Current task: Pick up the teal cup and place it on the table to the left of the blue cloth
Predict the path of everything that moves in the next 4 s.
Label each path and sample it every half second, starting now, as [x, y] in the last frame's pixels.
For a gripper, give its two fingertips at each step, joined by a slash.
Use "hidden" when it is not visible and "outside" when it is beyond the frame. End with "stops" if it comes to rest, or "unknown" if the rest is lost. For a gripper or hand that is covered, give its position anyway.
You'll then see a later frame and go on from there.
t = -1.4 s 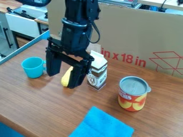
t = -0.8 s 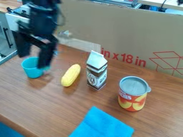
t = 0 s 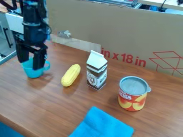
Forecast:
teal plastic cup: [34, 67] [34, 67] [33, 68] [31, 70] [24, 69] [46, 85] [53, 112] [41, 119] [38, 119]
black robot gripper: [24, 61]/[37, 69] [26, 62]/[39, 69] [30, 70]/[44, 76] [31, 74]/[38, 79] [28, 75]/[31, 78] [49, 94]/[53, 97] [57, 123]/[61, 127] [43, 125]/[51, 132] [34, 110]/[49, 123]

